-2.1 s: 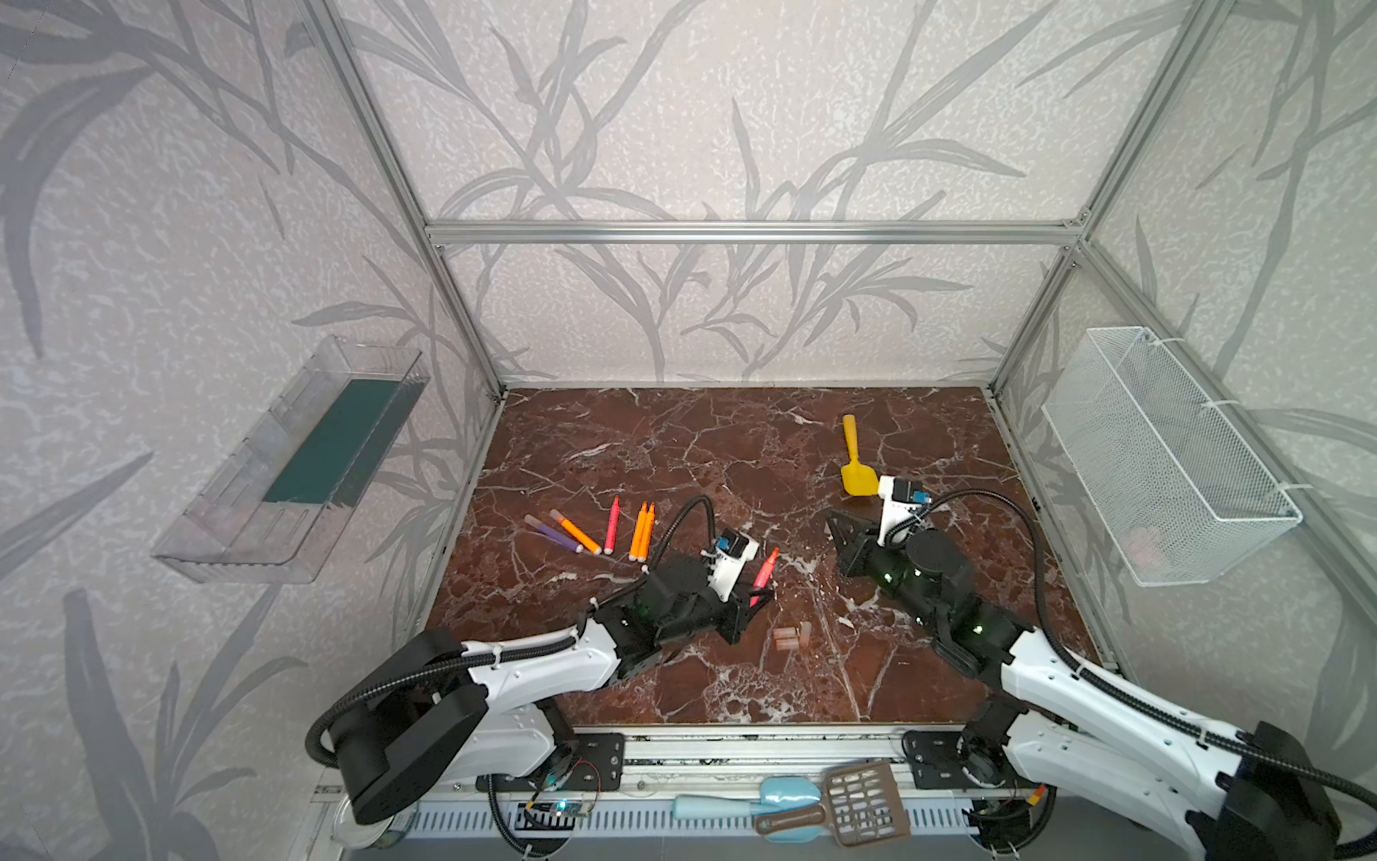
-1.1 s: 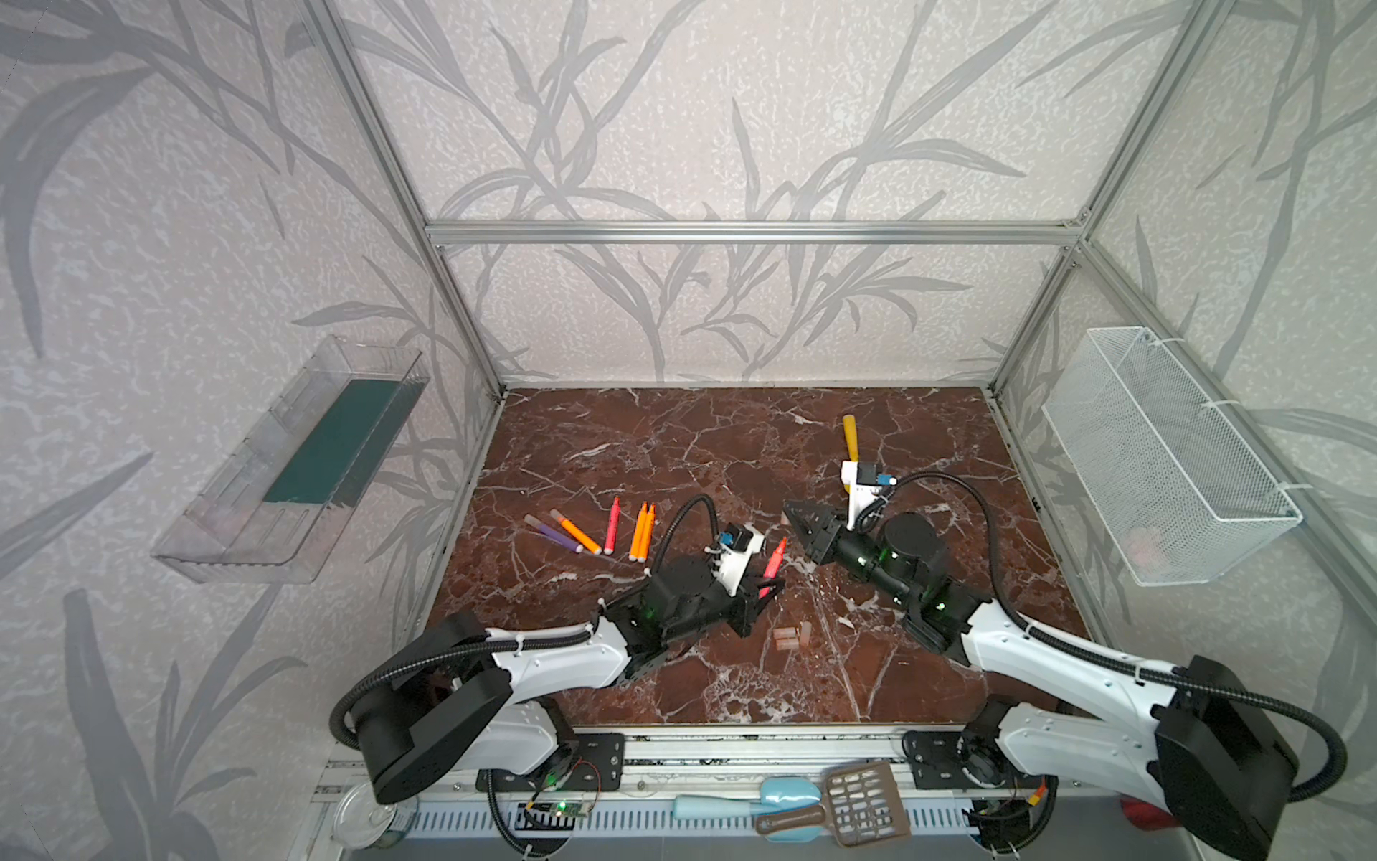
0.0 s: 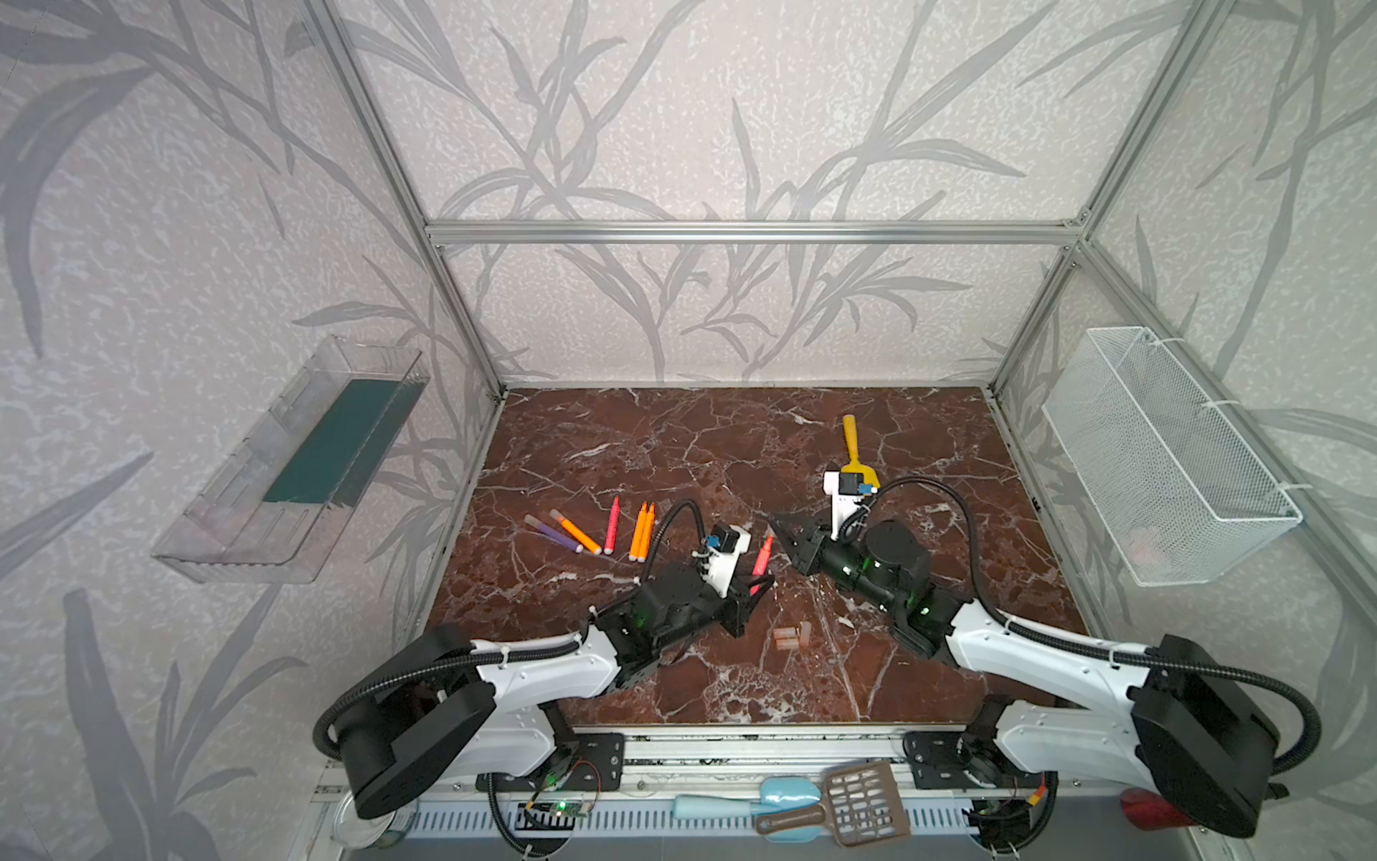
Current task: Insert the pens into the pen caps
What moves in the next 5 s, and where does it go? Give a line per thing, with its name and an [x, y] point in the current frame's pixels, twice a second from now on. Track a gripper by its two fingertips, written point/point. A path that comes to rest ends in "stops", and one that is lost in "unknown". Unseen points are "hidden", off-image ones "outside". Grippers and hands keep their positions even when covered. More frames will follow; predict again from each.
left gripper: [755, 570]/[775, 579] [744, 568]/[764, 575] [736, 559]/[756, 565] [735, 557]/[754, 564] [748, 572]/[766, 580] [761, 584]/[778, 595] [763, 584]/[781, 595] [760, 576]/[778, 587] [755, 564]/[770, 575] [740, 557]/[755, 568] [729, 564]/[744, 575]

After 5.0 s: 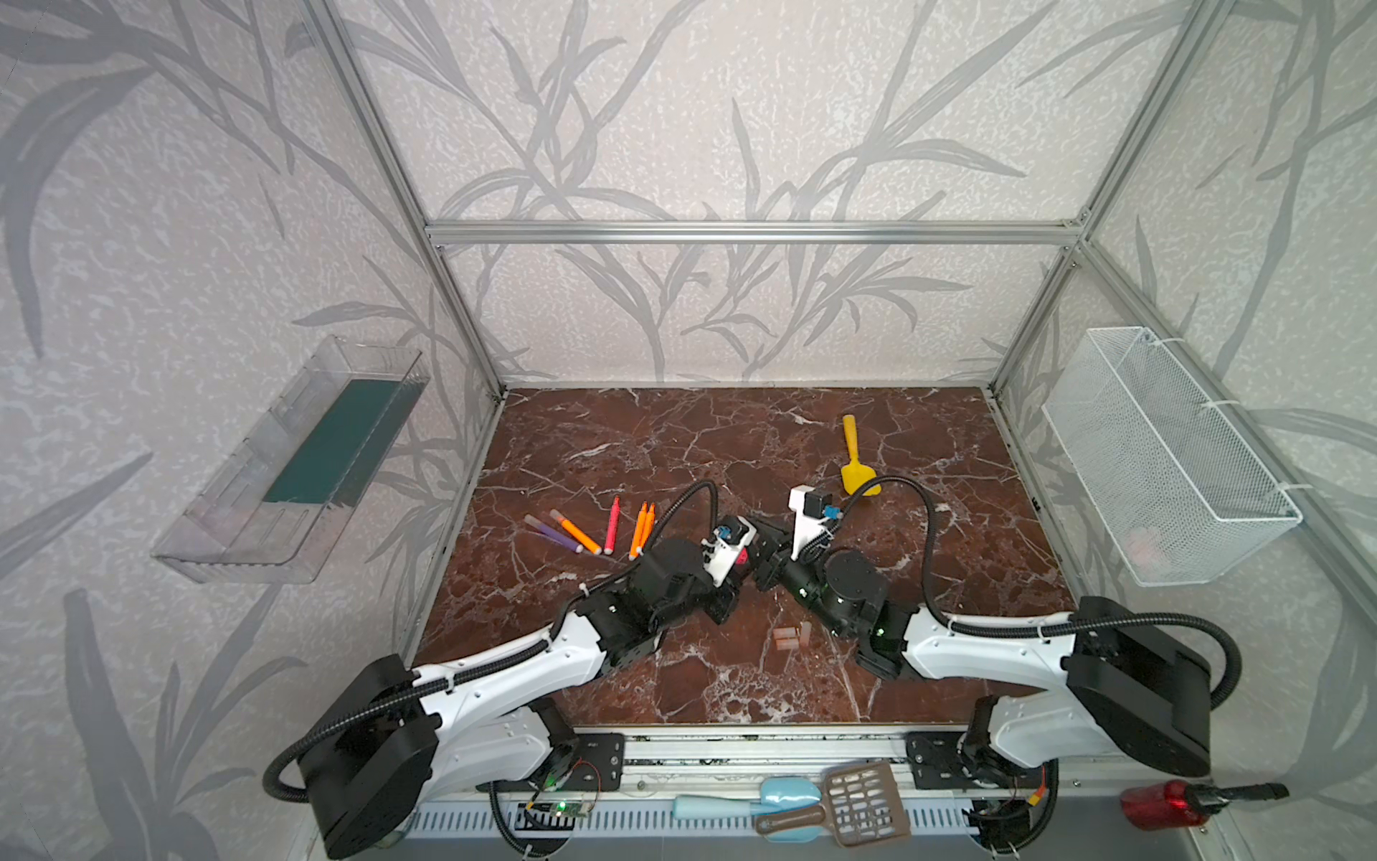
pink pen: [736, 566] [724, 567] [714, 568] [722, 558] [730, 549] [717, 542] [704, 538] hidden hidden hidden [585, 508]
translucent pink pen cap: hidden hidden hidden hidden [744, 521] [726, 518] [708, 514] hidden hidden hidden hidden
left gripper: [729, 564]/[744, 575] [718, 564]/[734, 575] [710, 566]/[727, 575] [715, 560]/[733, 569] [720, 554]/[739, 563] [709, 551]/[727, 556] [686, 547]/[703, 549] [674, 528]/[690, 532] [631, 506]/[647, 508] [580, 498]/[595, 496] [577, 507]/[596, 501]
right gripper: [742, 536]/[757, 523] [732, 540]/[746, 528] [725, 545]/[738, 532] [733, 549]/[746, 537] [741, 554]/[754, 541] [792, 548]/[803, 534] [854, 540]/[861, 523] [879, 539]/[884, 521] stops

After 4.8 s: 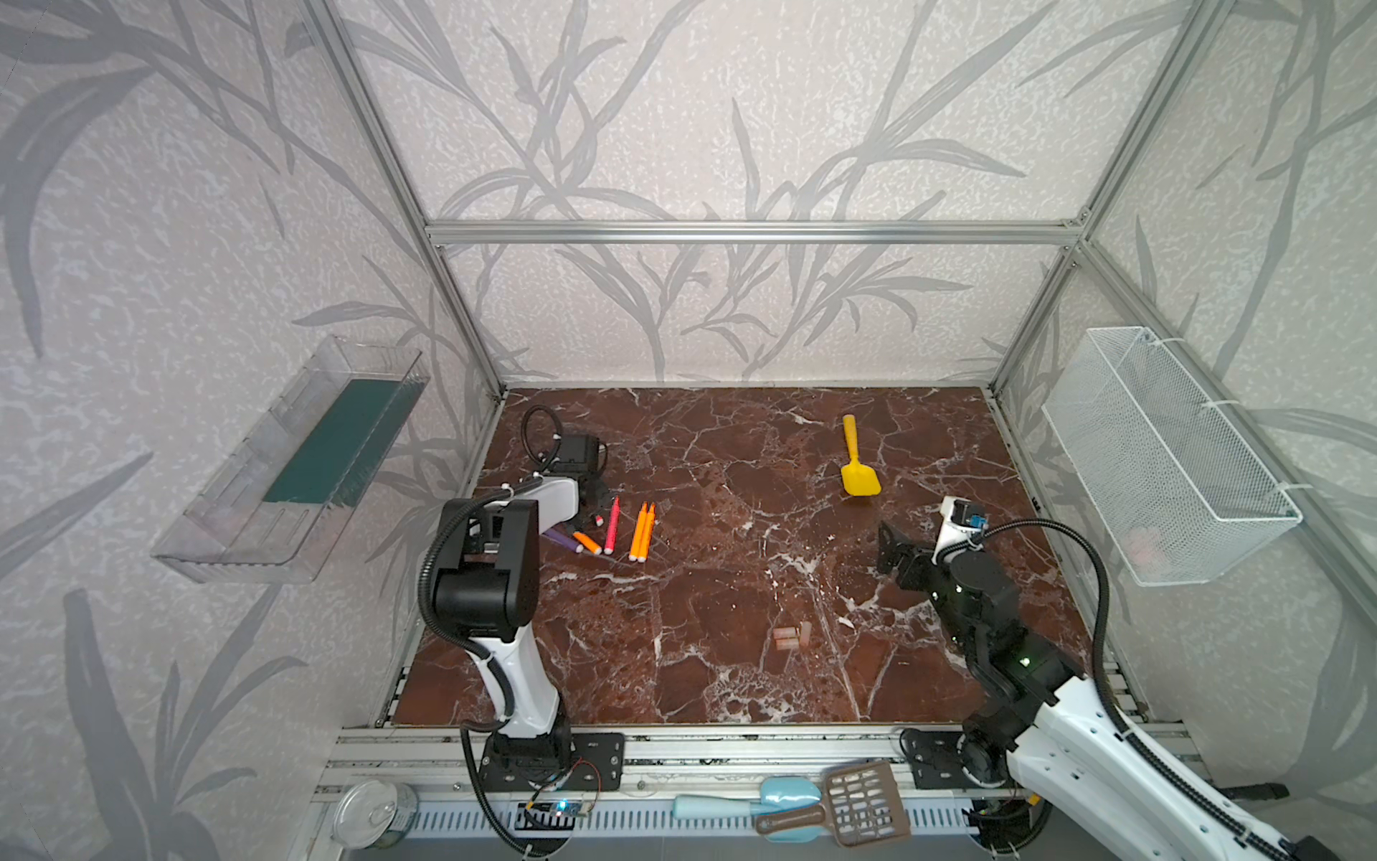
left gripper: [579, 506]/[594, 502] [574, 508]/[598, 499] [588, 519]/[615, 514] [602, 530]/[631, 530] [615, 540]/[648, 545] [614, 524]/[644, 528] [611, 518]/[637, 522] [610, 521]/[632, 524] stops

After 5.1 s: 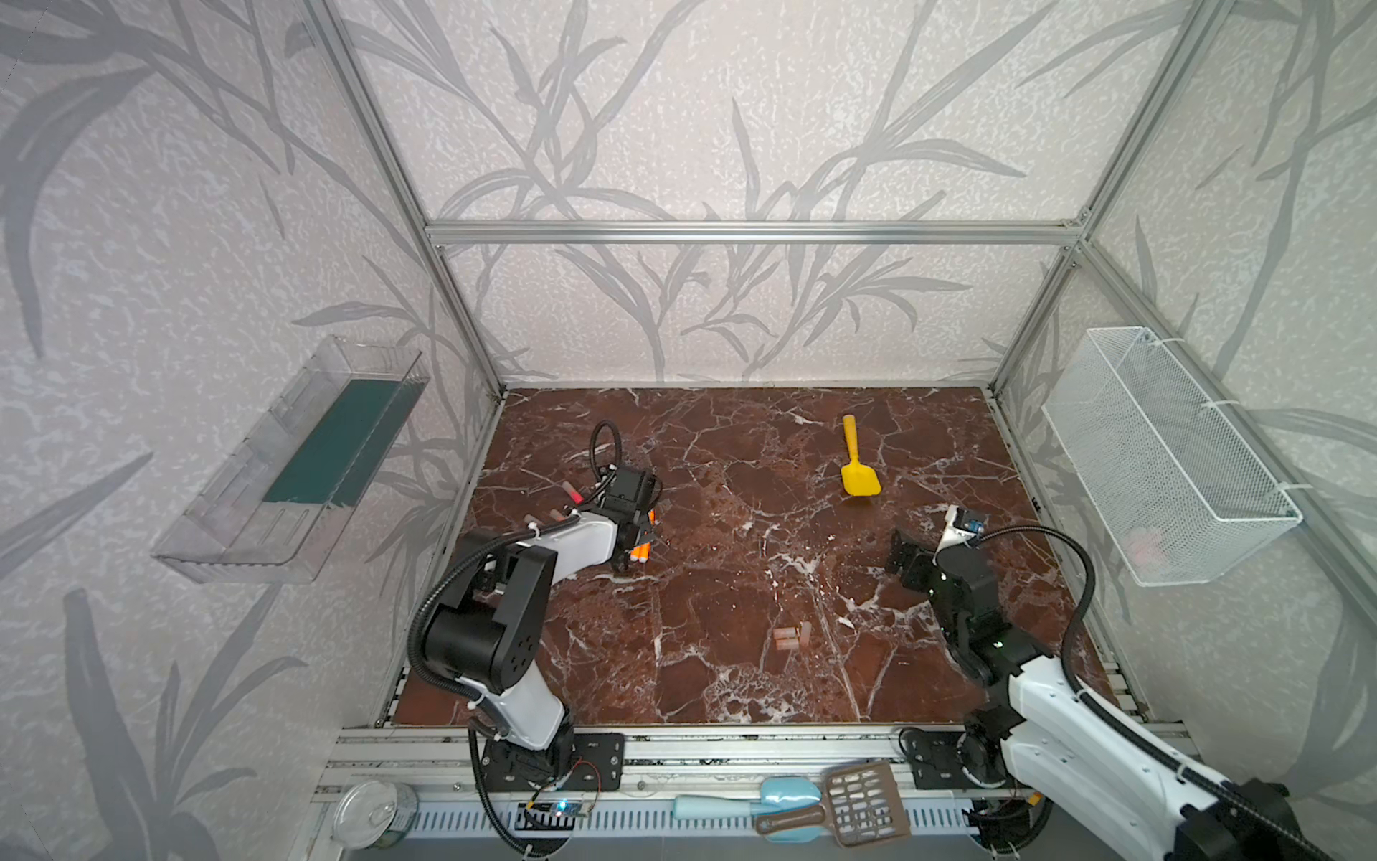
pink pen: hidden [646, 497] [716, 510] [747, 538] [785, 566] [804, 573] [811, 566] [810, 565] [805, 568] [766, 557] [728, 547]
left gripper: [615, 530]/[628, 532] [635, 515]/[652, 517] [704, 527]/[716, 534] [731, 549]/[747, 555] [768, 575]/[781, 583] [787, 582]/[798, 590] [794, 574]/[807, 583] [793, 573]/[806, 584] [790, 577]/[800, 588] [754, 571]/[766, 578] [718, 564]/[732, 568]
right gripper: [891, 547]/[899, 530] [885, 538]/[894, 519] [867, 540]/[874, 523] [820, 557]/[828, 542] [803, 557]/[813, 545] [799, 574]/[814, 561] [803, 579]/[818, 566] [802, 579]/[817, 566] [800, 579]/[815, 566] [805, 594]/[815, 580] [809, 610]/[815, 595]

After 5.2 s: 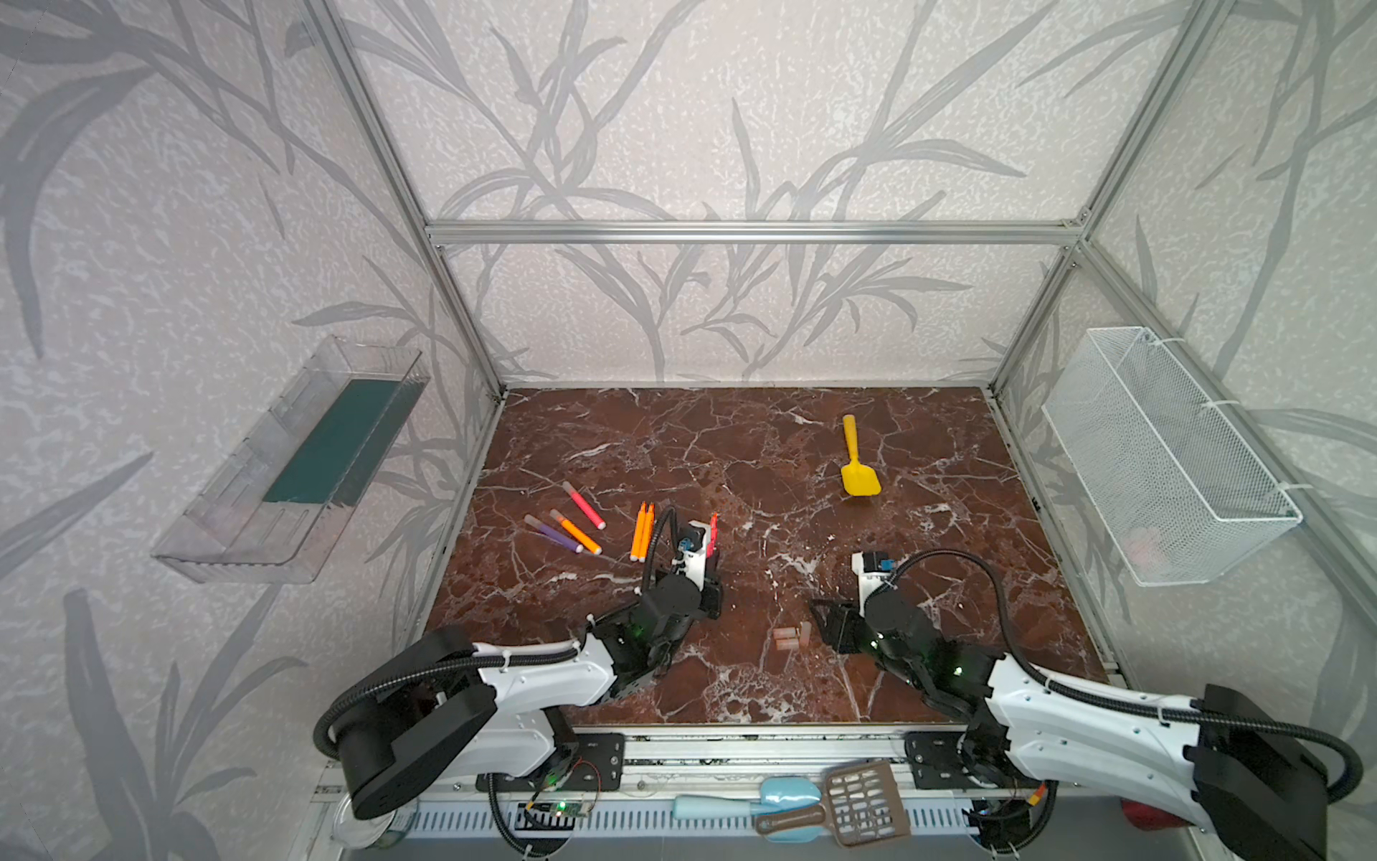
pink pen: [712, 542] [704, 543] [700, 544] [694, 546] [685, 547] [679, 550] [693, 551] [717, 559] [739, 565] [758, 570] [769, 570]
translucent pink pen cap: [805, 633] [805, 633] hidden hidden hidden hidden hidden [839, 555] [828, 541] [811, 525] [791, 522]
left gripper: [704, 562]/[719, 564] [697, 559]/[714, 561] [692, 559]/[710, 561] [687, 561]/[704, 563] [679, 562]/[698, 564] [672, 565]/[692, 567] [687, 567]/[705, 570] [709, 574]/[728, 578] [730, 579]/[750, 585] [750, 582]/[768, 590] [760, 582]/[778, 591]
right gripper: [811, 616]/[815, 601] [814, 636]/[820, 621] [799, 640]/[809, 626] [787, 638]/[800, 626] [787, 636]/[798, 628] [788, 635]/[798, 629] [817, 607]/[828, 600] [835, 567]/[846, 560] [824, 542]/[835, 535] [807, 526]/[818, 520] [787, 524]/[797, 518]

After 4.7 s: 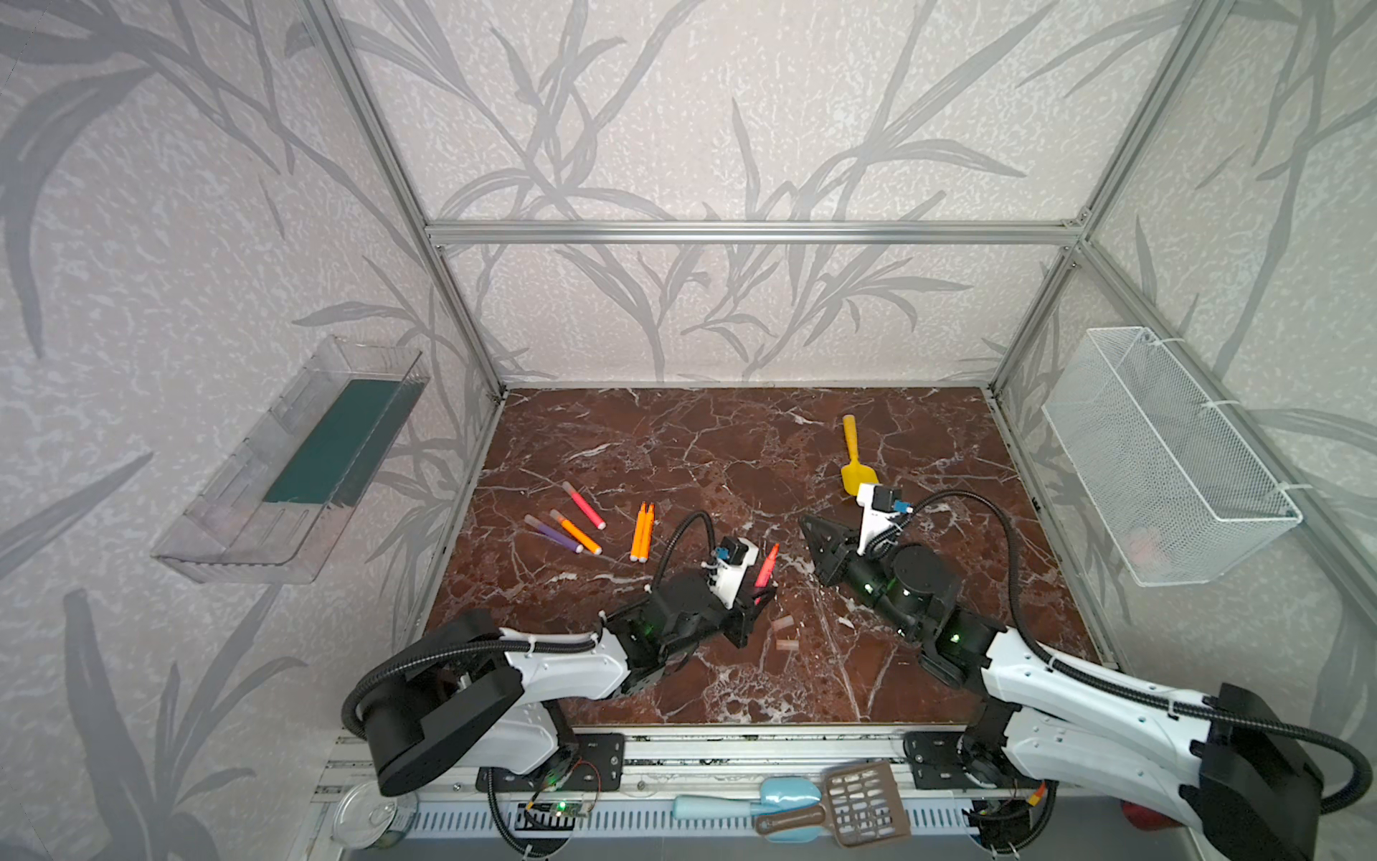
translucent pink pen cap: [803, 521] [783, 523] [781, 523] [778, 525] [775, 527] [775, 531] [777, 536] [779, 538] [781, 538] [783, 538] [790, 548]
right gripper: [798, 523]/[809, 517] [779, 525]/[790, 519] [777, 525]/[788, 519] [774, 525]/[784, 519] [770, 527]/[781, 521] [771, 531]/[781, 524] [773, 536]/[784, 530] [776, 537]/[787, 530] [781, 544]/[794, 535] stops

